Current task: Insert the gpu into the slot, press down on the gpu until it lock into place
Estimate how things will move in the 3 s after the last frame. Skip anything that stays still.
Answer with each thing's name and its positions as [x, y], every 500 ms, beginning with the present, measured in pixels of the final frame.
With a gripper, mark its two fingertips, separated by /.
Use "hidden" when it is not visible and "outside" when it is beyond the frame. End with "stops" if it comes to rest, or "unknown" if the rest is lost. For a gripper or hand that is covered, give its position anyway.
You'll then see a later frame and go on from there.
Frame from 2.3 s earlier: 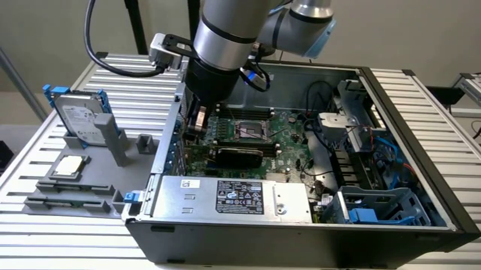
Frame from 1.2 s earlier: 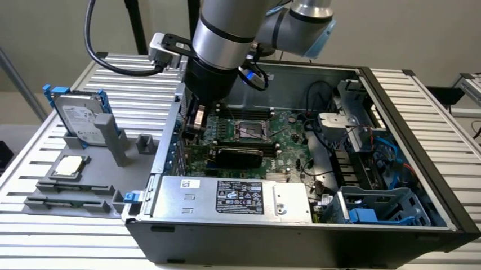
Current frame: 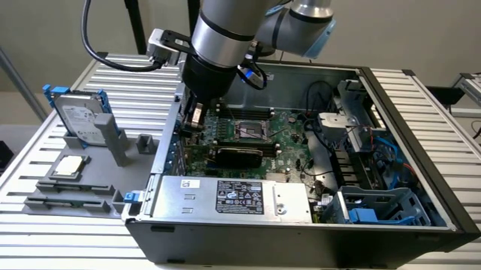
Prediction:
gripper: [186, 132]/[186, 132] [186, 132]/[186, 132] [186, 133]/[186, 133] [188, 132]/[188, 132] [195, 131]/[195, 132] [203, 133]/[203, 133] [212, 134]/[212, 134]

